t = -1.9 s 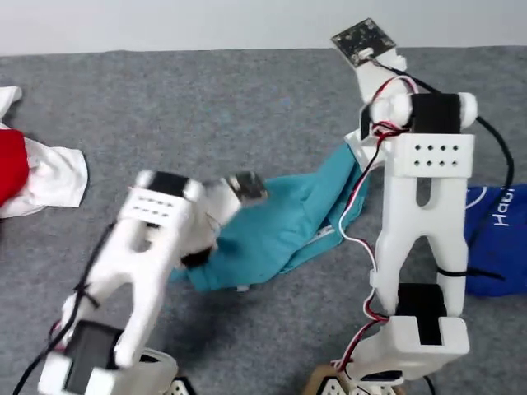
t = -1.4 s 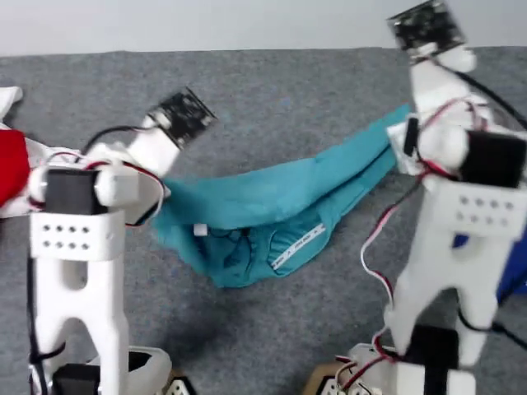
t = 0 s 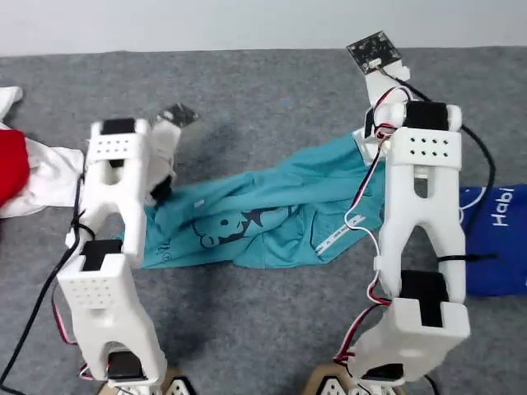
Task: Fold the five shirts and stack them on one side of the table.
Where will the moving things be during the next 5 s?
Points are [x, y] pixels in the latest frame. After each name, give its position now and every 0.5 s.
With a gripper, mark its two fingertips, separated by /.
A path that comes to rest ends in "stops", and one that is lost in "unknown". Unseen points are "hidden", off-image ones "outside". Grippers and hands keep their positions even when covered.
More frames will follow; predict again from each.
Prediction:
teal T-shirt: [260, 212] [260, 213] [260, 212] [260, 211] [259, 211] [259, 212] [259, 212] [259, 212] [259, 211] [261, 207] [272, 187]
left gripper: [156, 200]/[162, 200] [149, 176]/[156, 186] [169, 189]/[178, 202] [168, 196]/[173, 199] [158, 176]/[163, 182] [159, 184]/[171, 200] [164, 188]/[173, 198] [165, 184]/[171, 188] [164, 177]/[169, 181] [153, 162]/[158, 164] [105, 110]/[114, 111]
right gripper: [363, 143]/[368, 142] [363, 146]/[368, 145] [363, 146]/[368, 144] [363, 146]/[368, 144] [363, 148]/[368, 146] [363, 150]/[368, 148] [363, 151]/[368, 149] [363, 151]/[368, 149] [363, 151]/[368, 149] [374, 149]/[379, 148] [429, 141]/[432, 143]

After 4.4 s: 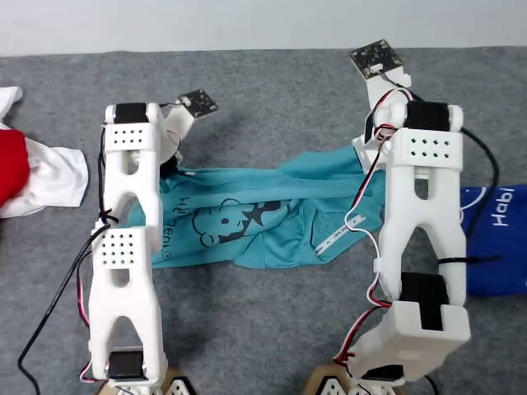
teal T-shirt: [259, 211] [270, 191] [281, 171] [292, 151] [296, 167] [279, 188] [213, 242] [162, 300] [170, 305] stops
left gripper: [162, 172]/[167, 174] [115, 121]/[123, 122] [67, 69]/[79, 69] [20, 18]/[35, 16] [7, 53]/[23, 61] [3, 92]/[18, 106] [27, 149]/[39, 165] [63, 216]/[71, 230] [70, 258]/[78, 263] [62, 272]/[69, 276] [61, 278]/[68, 281]
right gripper: [363, 151]/[368, 149] [418, 143]/[421, 144] [472, 135]/[474, 139] [525, 128]/[525, 133] [525, 147]/[525, 153] [525, 158]/[525, 165] outside [466, 123]/[470, 125] [343, 198]/[355, 190] [261, 239]/[276, 228] [191, 273]/[209, 259]

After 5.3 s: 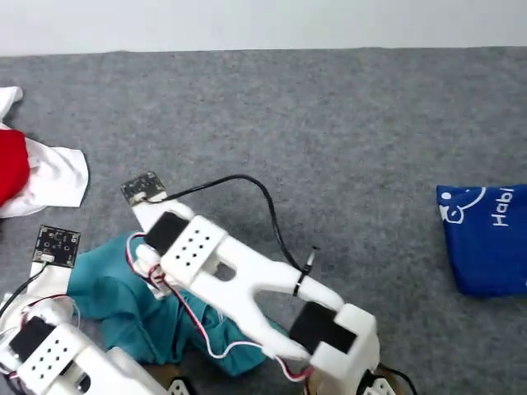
teal T-shirt: [166, 304] [166, 304] [166, 305] [166, 305] [167, 302] [174, 286] [189, 267] [193, 265] [197, 263] stops
left gripper: [61, 278]/[68, 281] [62, 279]/[68, 282] [62, 280]/[69, 283] [63, 280]/[69, 283] [62, 278]/[68, 282] [59, 260]/[65, 264] [64, 208]/[72, 215] [73, 203]/[81, 210] [82, 197]/[90, 205] [89, 196]/[97, 204] [91, 199]/[99, 207]
right gripper: [162, 290]/[182, 276] [154, 297]/[171, 284] [145, 305]/[159, 293] [145, 305]/[154, 297] [152, 288]/[157, 284] [181, 225]/[187, 222] [261, 179]/[269, 176] [267, 176]/[279, 173] [273, 173]/[289, 170] [278, 179]/[293, 176] [280, 187]/[289, 184]

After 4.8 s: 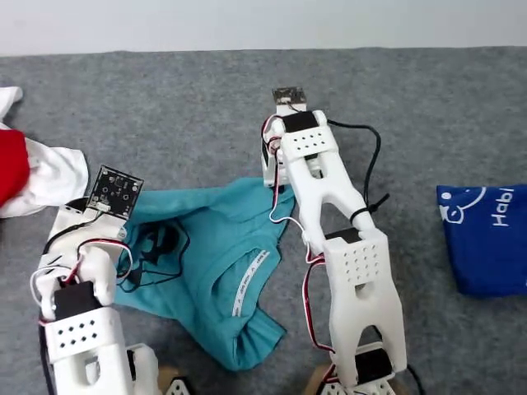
teal T-shirt: [199, 262] [199, 262] [207, 226] [242, 172] [272, 127] [283, 118] [278, 136] [274, 225] [276, 254] [276, 223] [240, 257]
left gripper: [91, 199]/[99, 207] [91, 199]/[99, 207] [59, 159]/[68, 167] [45, 81]/[55, 91] [36, 24]/[47, 35] [51, 51]/[62, 59] [34, 76]/[44, 86] [0, 159]/[3, 168] [13, 187]/[16, 196] [71, 153]/[81, 165] [98, 163]/[106, 172]
right gripper: [279, 191]/[290, 188] [282, 181]/[287, 179] [295, 103]/[301, 101] [393, 53]/[405, 55] [473, 12]/[489, 16] [482, 2]/[499, 3] [498, 26]/[511, 27] [525, 141]/[525, 149] [525, 158]/[525, 166] [502, 57]/[507, 62] [419, 88]/[432, 89]

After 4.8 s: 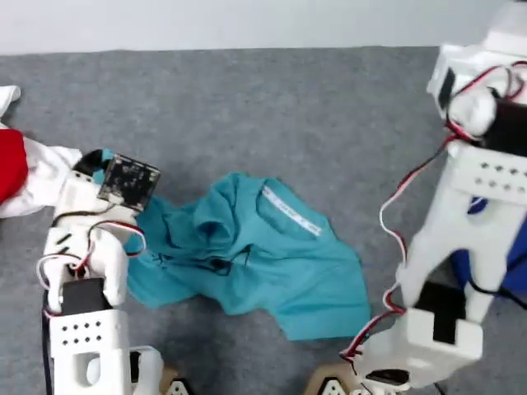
teal T-shirt: [240, 257] [240, 258] [239, 259] [239, 259] [239, 259] [239, 259] [239, 255] [251, 201] [266, 202] [278, 208] [282, 239]
left gripper: [100, 151]/[108, 162] [94, 179]/[102, 187] [83, 211]/[92, 217] [79, 224]/[87, 230] [81, 226]/[89, 232] [82, 228]/[90, 234] [82, 211]/[91, 216] [90, 79]/[105, 95] [47, 98]/[66, 117] [12, 124]/[33, 144] [5, 179]/[28, 193]
right gripper: [465, 66]/[476, 67] [350, 122]/[366, 122] [251, 198]/[268, 189] [206, 242]/[224, 230] [201, 243]/[211, 236] [208, 231]/[214, 226] [231, 178]/[236, 174] [313, 79]/[322, 76] [432, 113]/[436, 116] [525, 149]/[525, 157] [525, 193]/[525, 202]

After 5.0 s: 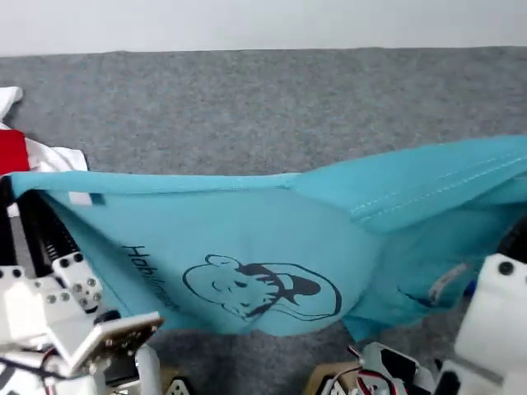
teal T-shirt: [282, 239] [256, 208] [258, 194] [267, 183] [276, 173] [274, 156] [273, 154] [272, 171] [272, 189] [269, 195] [267, 202]
left gripper: [5, 179]/[28, 193] [31, 134]/[50, 147] [71, 109]/[86, 120] [115, 90]/[126, 98] [158, 70]/[166, 76] [159, 41]/[168, 46] [161, 43]/[169, 48] [164, 93]/[171, 97] [167, 143]/[172, 146] [169, 164]/[174, 167] [171, 186]/[176, 187]
right gripper: [525, 193]/[525, 202] [458, 103]/[471, 108] [426, 66]/[439, 69] [402, 42]/[413, 43] [379, 18]/[387, 18] [370, 7]/[378, 7] [362, 23]/[371, 22] [359, 80]/[366, 79] [355, 137]/[361, 135] [350, 177]/[356, 175] [345, 217]/[351, 214]

